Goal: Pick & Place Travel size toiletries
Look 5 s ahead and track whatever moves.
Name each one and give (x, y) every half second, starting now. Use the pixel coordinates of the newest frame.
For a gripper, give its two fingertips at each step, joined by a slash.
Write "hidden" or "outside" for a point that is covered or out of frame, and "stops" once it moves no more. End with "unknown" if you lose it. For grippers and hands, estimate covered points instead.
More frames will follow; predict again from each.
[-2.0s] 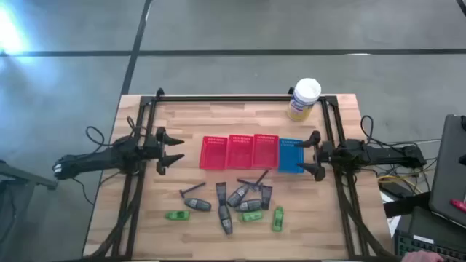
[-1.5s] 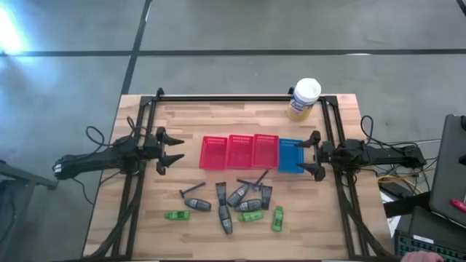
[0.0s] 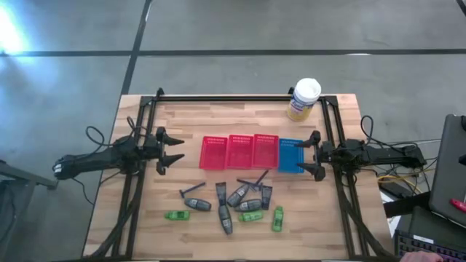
robot's right gripper: (294, 163)/(293, 146) (294, 163)/(293, 146) (294, 163)/(293, 146) (294, 163)/(293, 146) (294, 163)/(293, 146) (294, 162)/(293, 145) (304, 147)/(295, 147) (295, 155)/(290, 158) (279, 212)/(293, 212) (271, 220)/(287, 219) (282, 218)/(290, 217)

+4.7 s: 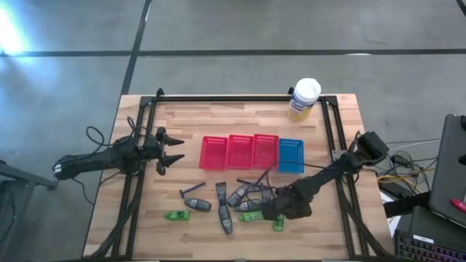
green bottle: (280, 218) hidden hidden (295, 153) stops
green bottle: (178, 215) (178, 215) (178, 215) (178, 215) (178, 215) (178, 215) (178, 215) (178, 215) (177, 215) (181, 203) (206, 164)
robot's left gripper: (185, 144)/(185, 156) (185, 144)/(185, 156) (185, 144)/(185, 156) (185, 144)/(185, 156) (184, 146)/(180, 149) (183, 147)/(185, 149) (176, 183)/(173, 195) (174, 208)/(172, 222) (176, 210)/(175, 223) (178, 199)/(178, 207) (209, 156)/(210, 163)
robot's right gripper: (276, 221)/(291, 219) (286, 211)/(290, 210) (294, 162)/(299, 163) (291, 154)/(301, 154) (283, 150)/(298, 149) (283, 150)/(297, 149) (283, 151)/(297, 149) (283, 151)/(297, 149) (283, 151)/(297, 149) (261, 154)/(271, 154) (235, 161)/(243, 160)

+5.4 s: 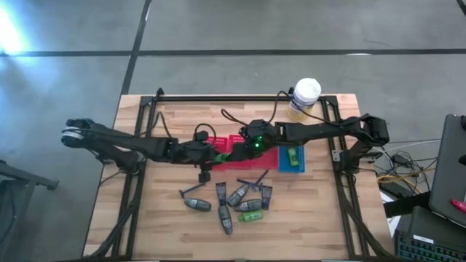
green bottle: (221, 158) (230, 155) (240, 152) (260, 151) (288, 154) (287, 157) stops
dark grey tube: (267, 197) (267, 197) (267, 197) (267, 197) (267, 197) (267, 197) (267, 197) (267, 197) (267, 197) hidden (267, 154)
robot's left gripper: (221, 154)/(222, 161) (226, 154)/(226, 162) (226, 154)/(227, 163) (211, 148)/(214, 162) (209, 144)/(212, 157) (209, 150)/(211, 163) (204, 152)/(206, 166) (200, 153)/(201, 167) (197, 154)/(198, 168) (197, 154)/(198, 168) (205, 163)/(204, 177)
robot's right gripper: (225, 161)/(234, 160) (229, 162)/(236, 161) (232, 161)/(234, 160) (275, 149)/(279, 148) (293, 151)/(298, 150) (286, 161)/(297, 159) (267, 190)/(281, 188) (259, 202)/(274, 201) (265, 204)/(274, 203) (268, 188)/(270, 188) (266, 155)/(271, 155)

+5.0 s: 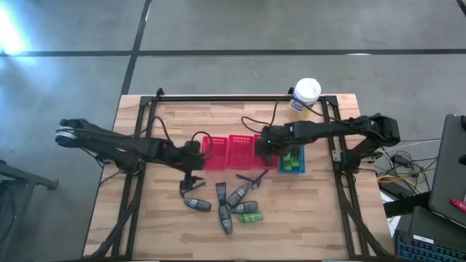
dark grey tube: (221, 194) (221, 194) (221, 194) (226, 183) (231, 165) (232, 130) (236, 101) (239, 89) (236, 77) (236, 76) (237, 81)
robot's left gripper: (206, 164)/(204, 178) (221, 184)/(212, 194) (230, 195)/(220, 202) (226, 195)/(221, 199) (241, 162)/(240, 166) (227, 99)/(225, 104) (236, 90)/(234, 94) (241, 79)/(239, 82) (235, 64)/(233, 65) (232, 58)/(230, 59) (237, 70)/(234, 71)
robot's right gripper: (265, 155)/(271, 155) (264, 155)/(276, 155) (267, 162)/(282, 161) (270, 164)/(284, 162) (271, 158)/(282, 158) (265, 129)/(265, 127) (254, 122)/(248, 120) (252, 120)/(265, 106) (243, 108)/(256, 95) (240, 100)/(253, 88) (239, 101)/(250, 90)

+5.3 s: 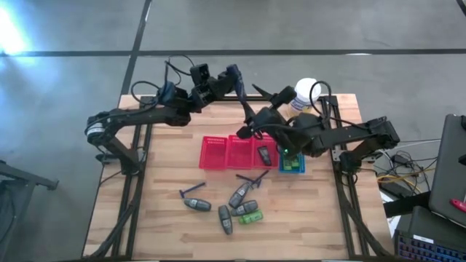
dark grey tube: (238, 83) (239, 84) (241, 82) (250, 83) (279, 96) (269, 137) (260, 150) stops
robot's left gripper: (238, 72)/(235, 74) (239, 74)/(236, 75) (245, 77)/(242, 79) (255, 96)/(250, 100) (232, 118)/(234, 130) (205, 129)/(210, 141) (196, 138)/(201, 148) (191, 150)/(194, 162) (184, 167)/(186, 180) (188, 181)/(192, 194) (191, 184)/(193, 190)
robot's right gripper: (242, 96)/(253, 85) (242, 94)/(249, 87) (247, 90)/(248, 89) (254, 89)/(254, 89) (289, 106)/(289, 106) (275, 143)/(275, 143) (268, 154)/(268, 154) (265, 158)/(270, 156) (262, 158)/(273, 148) (268, 153)/(281, 142) (286, 145)/(298, 138)

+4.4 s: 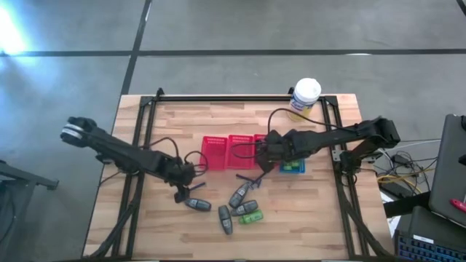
blue razor: (191, 189) (194, 187) (198, 180) (213, 149) (216, 154) (221, 157) stops
robot's left gripper: (186, 179)/(190, 193) (190, 183)/(193, 191) (199, 180)/(199, 181) (214, 147)/(215, 147) (213, 149)/(218, 149) (210, 144)/(215, 149) (199, 149)/(203, 155) (194, 151)/(198, 157) (194, 149)/(197, 156) (194, 147)/(197, 154) (194, 146)/(198, 152)
robot's right gripper: (265, 155)/(278, 144) (282, 147)/(295, 139) (290, 141)/(301, 134) (290, 139)/(301, 133) (290, 139)/(302, 132) (271, 171)/(275, 158) (253, 185)/(255, 176) (243, 181)/(247, 173) (262, 194)/(260, 182) (263, 188)/(259, 178) (263, 190)/(259, 182)

